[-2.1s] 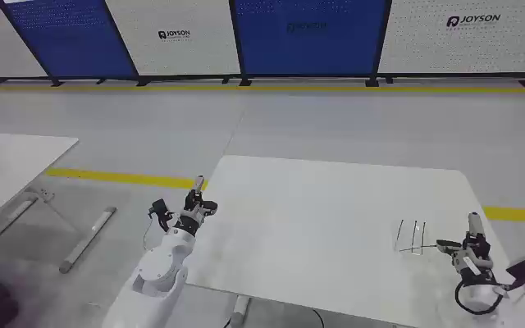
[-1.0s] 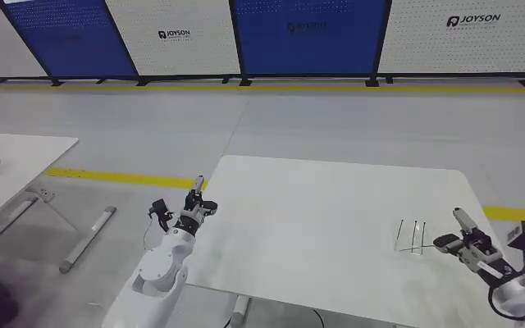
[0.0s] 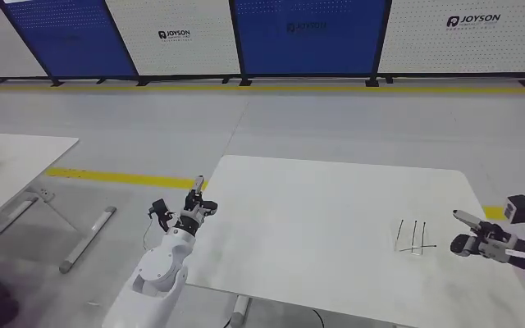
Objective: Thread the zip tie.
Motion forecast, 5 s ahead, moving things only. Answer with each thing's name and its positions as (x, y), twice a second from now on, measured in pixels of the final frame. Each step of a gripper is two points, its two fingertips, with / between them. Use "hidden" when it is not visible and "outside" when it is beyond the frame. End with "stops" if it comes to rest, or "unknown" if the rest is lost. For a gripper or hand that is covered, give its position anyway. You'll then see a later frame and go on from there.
robot's right gripper: (456, 212)/(451, 243) (448, 212)/(449, 244) (447, 223)/(450, 244) (445, 226)/(450, 246) (432, 223)/(448, 244) (421, 226)/(441, 249) (419, 227)/(442, 250) (419, 228)/(440, 250) (422, 233)/(441, 253) (422, 237)/(436, 253) (426, 238)/(435, 249)

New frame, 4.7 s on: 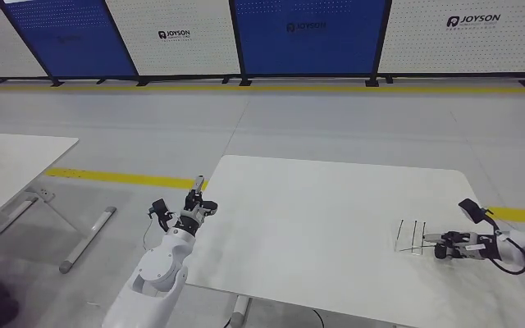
black zip tie: (418, 248) (418, 247) (418, 247) (427, 233) (423, 227) (401, 214) (377, 204) (352, 201) (331, 195) (325, 197) (319, 199)
robot's left gripper: (211, 202)/(201, 174) (211, 202)/(201, 174) (211, 201)/(201, 174) (211, 201)/(201, 174) (211, 201)/(201, 174) (231, 200)/(225, 172) (242, 209)/(245, 181) (269, 227)/(280, 198) (296, 237)/(302, 204) (305, 236)/(303, 197) (312, 232)/(305, 191)
robot's right gripper: (423, 237)/(436, 252) (427, 239)/(434, 248) (431, 244)/(431, 244) (441, 230)/(441, 230) (442, 226)/(442, 226) (401, 202)/(401, 202) (390, 202)/(390, 202) (362, 199)/(362, 199) (339, 195)/(339, 195) (333, 196)/(333, 196) (327, 198)/(327, 198)

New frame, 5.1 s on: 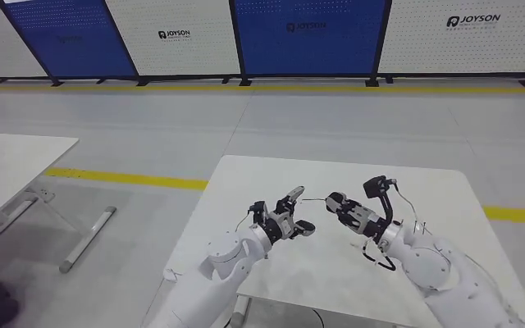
black zip tie: (317, 199) (316, 200) (315, 201) (314, 202) (313, 202) (310, 204) (306, 209) (305, 210) (306, 205) (301, 207) (300, 214)
robot's left gripper: (312, 225)/(302, 184) (316, 218)/(303, 177) (314, 214)/(305, 181) (313, 196)/(313, 196) (309, 195)/(309, 194) (307, 201)/(307, 200) (302, 198)/(302, 198) (303, 203)/(304, 202) (306, 193)/(306, 193) (300, 198)/(300, 198) (299, 203)/(299, 203)
robot's right gripper: (325, 199)/(325, 199) (323, 202)/(323, 202) (323, 202)/(323, 202) (323, 202)/(323, 202) (319, 207)/(335, 198) (332, 204)/(348, 213) (340, 200)/(344, 219) (354, 190)/(349, 213) stops

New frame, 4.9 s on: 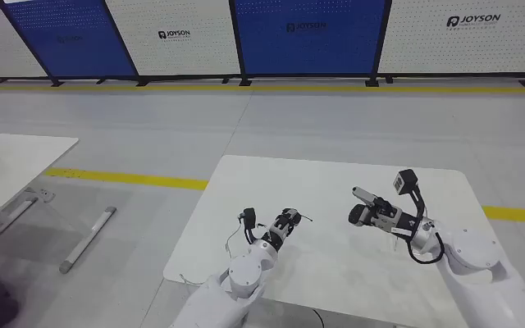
black zip tie: (298, 215) (307, 211) (309, 216) (310, 220) stops
robot's left gripper: (296, 207)/(296, 207) (305, 201)/(305, 201) (305, 204)/(305, 204) (309, 212)/(309, 212) stops
robot's right gripper: (354, 190)/(349, 213) (354, 190)/(349, 213) (354, 190)/(349, 213) (356, 188)/(354, 212) (398, 186)/(416, 216) (388, 196)/(411, 219) (398, 207)/(445, 220) (393, 217)/(441, 227) (390, 220)/(437, 230) (399, 226)/(429, 233) (401, 230)/(423, 236)

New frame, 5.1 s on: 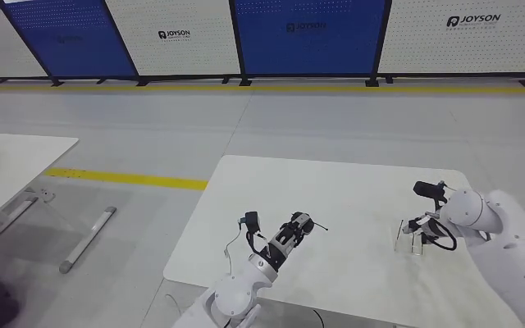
black zip tie: (413, 236) (413, 236) (413, 236) (413, 236) (413, 231) (429, 221) (427, 220) (383, 198) stops
robot's right gripper: (401, 231)/(423, 237) (402, 232)/(422, 238) (403, 233)/(419, 238) (403, 233)/(418, 238) (411, 233)/(411, 233) (428, 219)/(428, 219) (426, 216)/(426, 216) (381, 193)/(381, 193) stops

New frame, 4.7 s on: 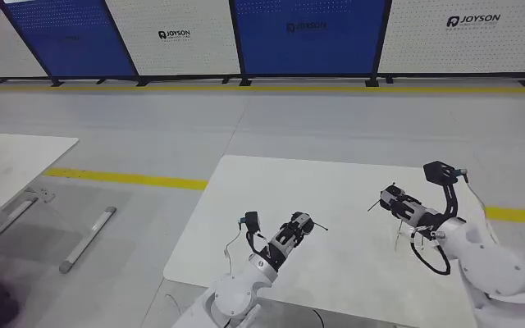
black zip tie: (311, 222) (308, 218) (306, 213) (304, 208) (306, 208) (308, 208) stops
black zip tie: (382, 198) (377, 196) (372, 195) (367, 194) (362, 198) (357, 202) (352, 206) (349, 207) stops
robot's left gripper: (309, 212)/(309, 212) (309, 212)/(309, 212) (304, 207)/(304, 207) (301, 201)/(301, 201) (307, 200)/(307, 200) stops
robot's right gripper: (380, 193)/(380, 193) (380, 193)/(380, 193) (369, 193)/(369, 193) (366, 190)/(366, 190) (359, 192)/(359, 192) (352, 200)/(353, 200) (351, 201)/(352, 201) (348, 205)/(348, 205) stops

